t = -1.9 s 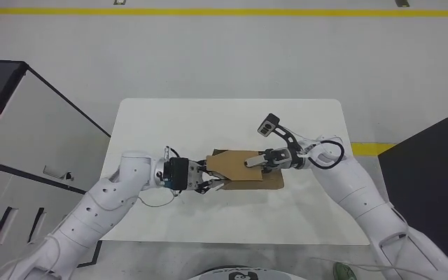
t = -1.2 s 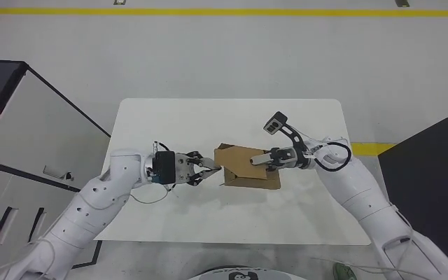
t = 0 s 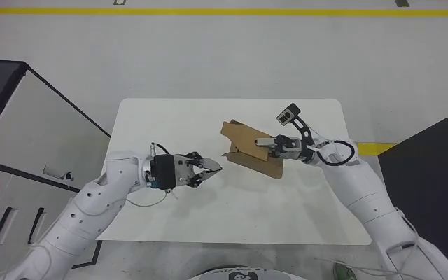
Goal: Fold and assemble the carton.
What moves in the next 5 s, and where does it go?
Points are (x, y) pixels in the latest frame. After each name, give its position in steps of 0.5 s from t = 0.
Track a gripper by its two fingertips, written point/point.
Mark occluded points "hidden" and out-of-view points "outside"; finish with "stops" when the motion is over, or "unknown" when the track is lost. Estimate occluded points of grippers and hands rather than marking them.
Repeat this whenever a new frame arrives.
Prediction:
brown cardboard carton: (253, 149) (252, 157) (251, 162) (250, 166) (250, 167) (250, 169) (252, 168) (254, 168) stops
robot's left gripper: (222, 168)/(223, 168) (226, 166)/(226, 166) (230, 172)/(230, 173) (235, 176)/(235, 176) (238, 180)/(238, 180) (236, 177)/(236, 178) (237, 177)/(237, 177) (227, 166)/(227, 166) (224, 157)/(224, 158) (227, 160)/(227, 161) (234, 166)/(234, 167)
robot's right gripper: (254, 144)/(254, 144) (253, 154)/(252, 154) (250, 161)/(250, 161) (250, 163)/(250, 163) (249, 164)/(249, 164) (251, 165)/(251, 165) (251, 165)/(251, 165) (255, 165)/(255, 165) stops

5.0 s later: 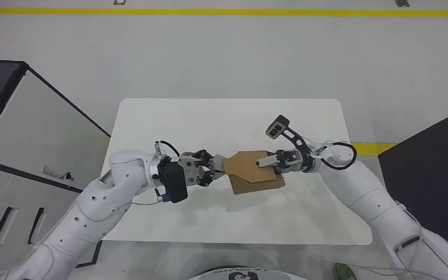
robot's left gripper: (234, 166)/(234, 167) (238, 169)/(238, 169) (237, 163)/(237, 163) (235, 165)/(235, 166) (234, 167)/(234, 168) (233, 166)/(233, 166) (232, 165)/(232, 165) (235, 166)/(235, 166) (237, 164)/(237, 165) (240, 163)/(240, 163) (242, 163)/(242, 163)
robot's right gripper: (256, 166)/(255, 166) (255, 164)/(255, 165) (253, 163)/(253, 164) (255, 163)/(255, 164) (250, 163)/(250, 163) (252, 164)/(251, 164) (252, 163)/(252, 163) (254, 161)/(253, 162) (252, 160)/(252, 161) stops

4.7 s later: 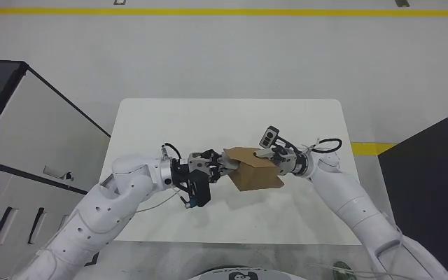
robot's left gripper: (240, 162)/(240, 162) (243, 163)/(243, 163) (241, 158)/(241, 159) (241, 164)/(241, 164) (237, 164)/(237, 165) (237, 164)/(237, 164) (234, 166)/(234, 167) (242, 172)/(242, 172) stops

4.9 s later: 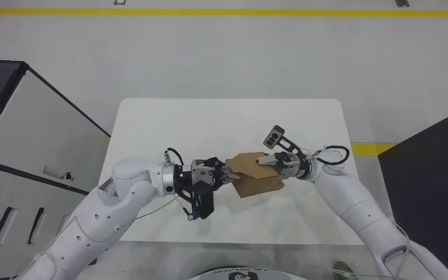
brown cardboard carton: (255, 174) (255, 174) (258, 168) (262, 169) (263, 170) stops
robot's left gripper: (243, 171)/(243, 171) (245, 169)/(245, 169) (238, 158)/(238, 159) (232, 154)/(232, 155) (242, 159)/(242, 159) (242, 162)/(242, 163) (247, 171)/(247, 172) (247, 168)/(247, 169) (247, 167)/(247, 167) (249, 171)/(249, 171) (248, 174)/(248, 174)
robot's right gripper: (255, 165)/(255, 165) (255, 164)/(254, 164) (259, 159)/(259, 159) (262, 160)/(261, 160) (262, 162)/(261, 162) (265, 159)/(264, 159) (263, 161)/(263, 162) (261, 164)/(261, 165) (259, 163)/(259, 163) (261, 164)/(261, 165) (264, 166)/(264, 166)

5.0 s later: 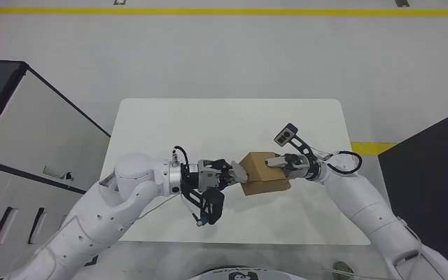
brown cardboard carton: (265, 173) (265, 174) (266, 175) (266, 174) (266, 173) (265, 171) (272, 169) (279, 167) (280, 166) (281, 156) (281, 153)
robot's left gripper: (248, 174)/(248, 174) (251, 178)/(251, 178) (253, 179)/(253, 180) (254, 178)/(254, 178) (254, 172)/(253, 172) (248, 169)/(248, 170) (244, 164)/(244, 165) (240, 164)/(240, 165) (216, 127)/(225, 173) (180, 114)/(200, 164) (152, 100)/(182, 153)
robot's right gripper: (264, 166)/(264, 166) (263, 167)/(262, 167) (262, 168)/(261, 168) (260, 169)/(259, 169) (262, 165)/(261, 166) (266, 164)/(265, 164) (272, 163)/(271, 163) (288, 160)/(287, 160) (288, 160)/(287, 160) (287, 151)/(286, 151) (286, 150)/(286, 150)

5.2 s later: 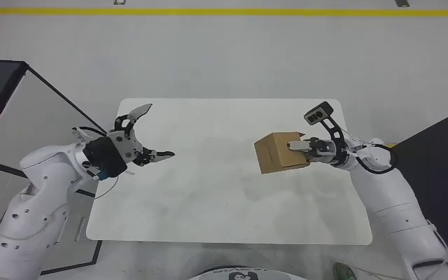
brown cardboard carton: (281, 152) (273, 142) (265, 138) (259, 135) (248, 136) (243, 142) (237, 145) (232, 152) (231, 151) (232, 151) (234, 151)
robot's right gripper: (285, 148)/(285, 148) (260, 148)/(260, 148) (248, 148)/(249, 148) (249, 151)/(249, 151) (242, 153)/(242, 152) (237, 158)/(237, 157) (233, 161)/(233, 160) (228, 166)/(228, 166) (226, 165)/(226, 165) (226, 163)/(226, 162) (229, 165)/(229, 164)

